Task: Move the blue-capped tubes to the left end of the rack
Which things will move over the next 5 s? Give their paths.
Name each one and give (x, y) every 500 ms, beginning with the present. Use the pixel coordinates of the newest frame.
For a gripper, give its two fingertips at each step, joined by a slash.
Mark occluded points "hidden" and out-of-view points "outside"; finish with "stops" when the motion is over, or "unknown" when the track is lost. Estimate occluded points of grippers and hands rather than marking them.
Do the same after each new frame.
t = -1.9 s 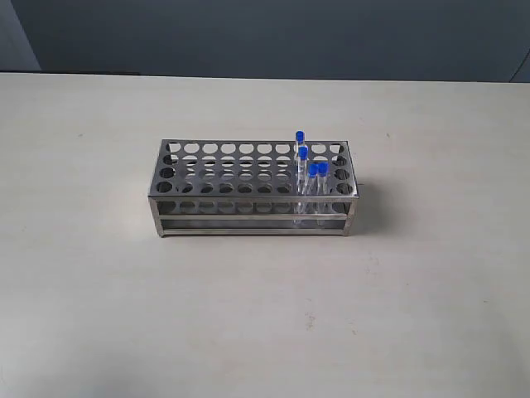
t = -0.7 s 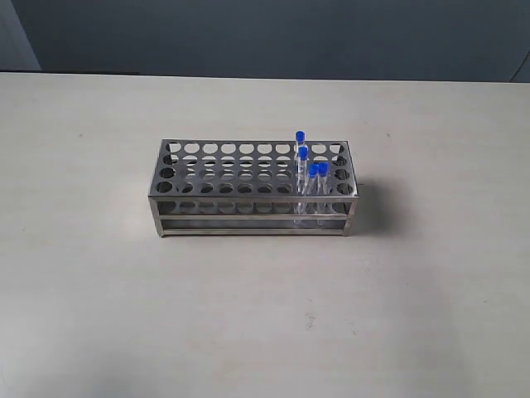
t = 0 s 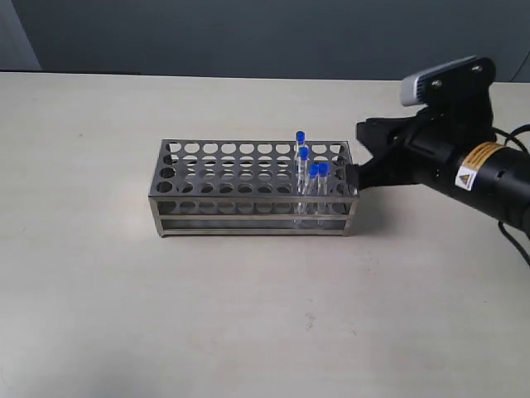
blue-capped test tube: (321, 194) (321, 194) (322, 194) (322, 193) (303, 186) (254, 167) (205, 148) (175, 143) (173, 155) stops
robot's right gripper: (357, 130)/(365, 127) (328, 172)/(355, 152) (316, 165)/(342, 145) (312, 173)/(336, 155) (319, 162)/(326, 156) (303, 49)/(313, 41) (166, 63)/(174, 56) (154, 108)/(161, 102) (134, 141)/(153, 121) (186, 56)/(210, 33) (290, 134)/(318, 114)

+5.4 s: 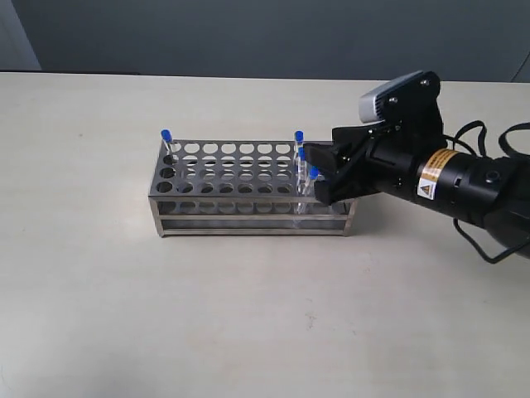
blue-capped test tube: (306, 196) (306, 194) (310, 160) (211, 120) (169, 123) (169, 146) (173, 162) (176, 173) stops
blue-capped test tube: (301, 180) (301, 180) (301, 180) (301, 180) (301, 180) (301, 180) (301, 180) (301, 180) (301, 180) (301, 180) (305, 130)
robot's right gripper: (304, 152)/(333, 135) (298, 178)/(319, 167) (302, 138)/(312, 133) (198, 38)/(209, 31) (153, 117)/(162, 110) (147, 117)/(156, 110) (150, 138)/(173, 120) (186, 89)/(216, 60) (286, 128)/(320, 111) (289, 153)/(320, 139) (297, 146)/(306, 142)

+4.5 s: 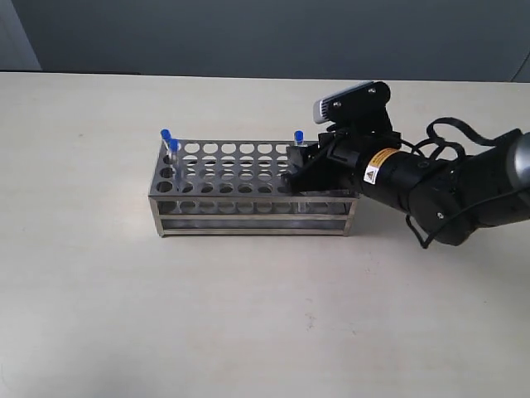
blue-capped test tube: (301, 180) (305, 130) (306, 99) hidden (164, 164) hidden (170, 185) stops
blue-capped test tube: (298, 161) (298, 161) (298, 161) (298, 161) hidden hidden (298, 161) (298, 161) (299, 154) (270, 105) hidden
robot's right gripper: (289, 153)/(320, 139) (297, 146)/(306, 142) (268, 23)/(279, 18) (149, 97)/(159, 90) (139, 122)/(148, 115) (146, 156)/(157, 147) (164, 115)/(182, 97) (269, 107)/(310, 85) (297, 127)/(306, 124) (282, 57)/(292, 53) (163, 93)/(173, 86)

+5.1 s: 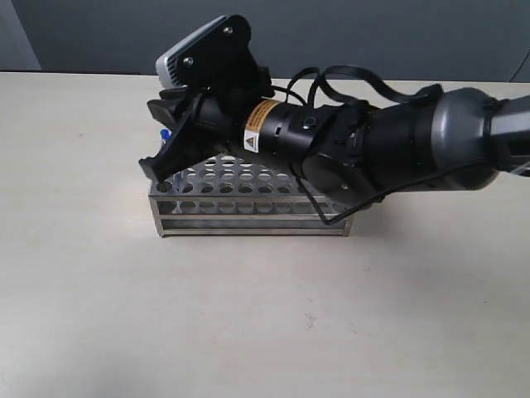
blue-capped test tube: hidden (161, 167) hidden hidden hidden (165, 195) stops
robot's right gripper: (152, 109)/(162, 101) (145, 135)/(154, 127) (136, 140)/(146, 132) (124, 158)/(133, 151) (119, 160)/(137, 143) outside outside outside outside outside outside

